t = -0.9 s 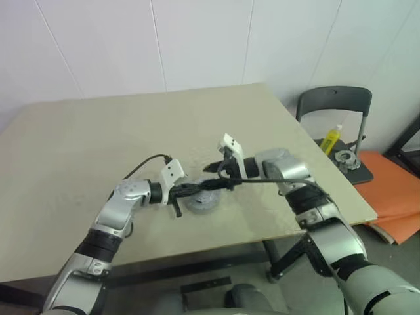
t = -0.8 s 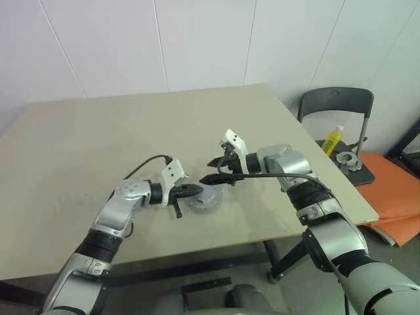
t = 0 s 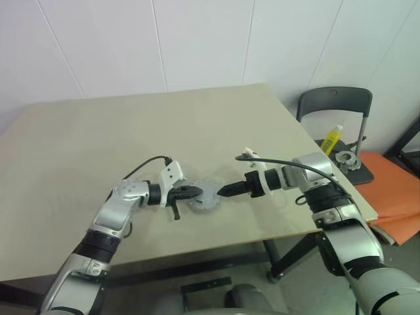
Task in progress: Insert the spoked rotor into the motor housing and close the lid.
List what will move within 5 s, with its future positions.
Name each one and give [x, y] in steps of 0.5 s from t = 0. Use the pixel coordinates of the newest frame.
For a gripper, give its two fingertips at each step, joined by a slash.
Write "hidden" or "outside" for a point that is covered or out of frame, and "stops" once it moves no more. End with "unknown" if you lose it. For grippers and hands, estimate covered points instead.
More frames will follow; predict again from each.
gray motor housing with lid: [203, 196] [201, 197] [192, 199] [187, 198] [184, 196] [182, 187] [178, 173] [177, 164] [177, 165] [177, 166] [149, 162]
left gripper: [203, 191]/[199, 194] [201, 192]/[198, 194] [201, 190]/[197, 193] [197, 177]/[193, 180] [174, 163]/[170, 168] [161, 166]/[156, 175] [160, 164]/[156, 178] [161, 160]/[159, 178] [171, 159]/[169, 179] [178, 158]/[173, 176] [147, 154]/[144, 168]
right gripper: [217, 192]/[219, 194] [201, 190]/[205, 194] [200, 195]/[206, 201] [199, 195]/[205, 201] [197, 190]/[202, 197] [195, 180]/[198, 188] [192, 168]/[195, 177] [190, 160]/[194, 170] [190, 161]/[193, 170] [189, 161]/[193, 172] [187, 157]/[191, 171]

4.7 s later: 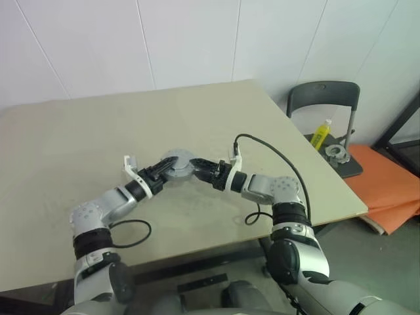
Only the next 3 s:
gray motor housing with lid: [178, 165] [130, 160] [87, 161] [93, 165] [99, 170] [101, 172] [102, 173]
left gripper: [178, 157]/[173, 173] [127, 151]/[125, 165] [84, 151]/[84, 164] [97, 157]/[97, 169] [110, 162]/[109, 174] [139, 151]/[137, 162] [147, 137]/[144, 144]
right gripper: [190, 160]/[194, 173] [185, 155]/[189, 169] [184, 152]/[188, 166] [184, 154]/[188, 167] [184, 155]/[188, 168] [183, 162]/[187, 168] [222, 143]/[222, 147]

